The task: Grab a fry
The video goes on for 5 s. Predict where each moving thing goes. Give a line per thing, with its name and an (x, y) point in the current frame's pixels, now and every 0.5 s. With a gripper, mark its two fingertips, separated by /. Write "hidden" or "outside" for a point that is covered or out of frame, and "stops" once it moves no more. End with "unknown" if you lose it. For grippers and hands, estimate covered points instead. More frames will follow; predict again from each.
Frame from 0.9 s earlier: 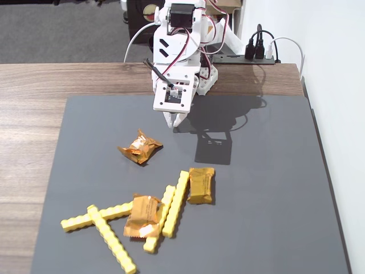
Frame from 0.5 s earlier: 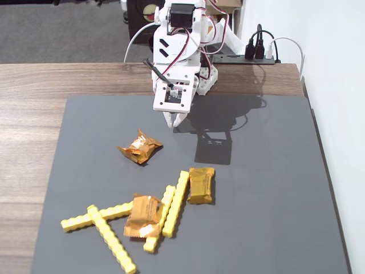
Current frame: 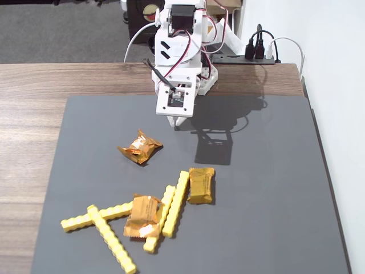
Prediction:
yellow crinkle fry: (99, 216) (99, 216) (99, 216) (99, 216) (99, 216) (99, 216) (99, 216) (99, 216) (99, 216) (96, 212) (97, 193)
gripper: (175, 126)/(175, 126) (158, 115)/(159, 115) (124, 115)/(125, 115) (120, 133)/(120, 133) (118, 153)/(118, 153) (109, 177)/(109, 177) (107, 192)/(117, 206) (105, 199)/(115, 214) (111, 207)/(120, 221) (109, 207)/(111, 210) (113, 197)/(116, 200)

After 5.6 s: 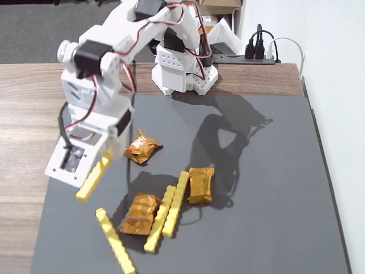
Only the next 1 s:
yellow crinkle fry: (98, 171) (133, 152) (161, 137)
gripper: (106, 159)/(110, 160) (131, 140)/(136, 140) (158, 125)/(163, 125)

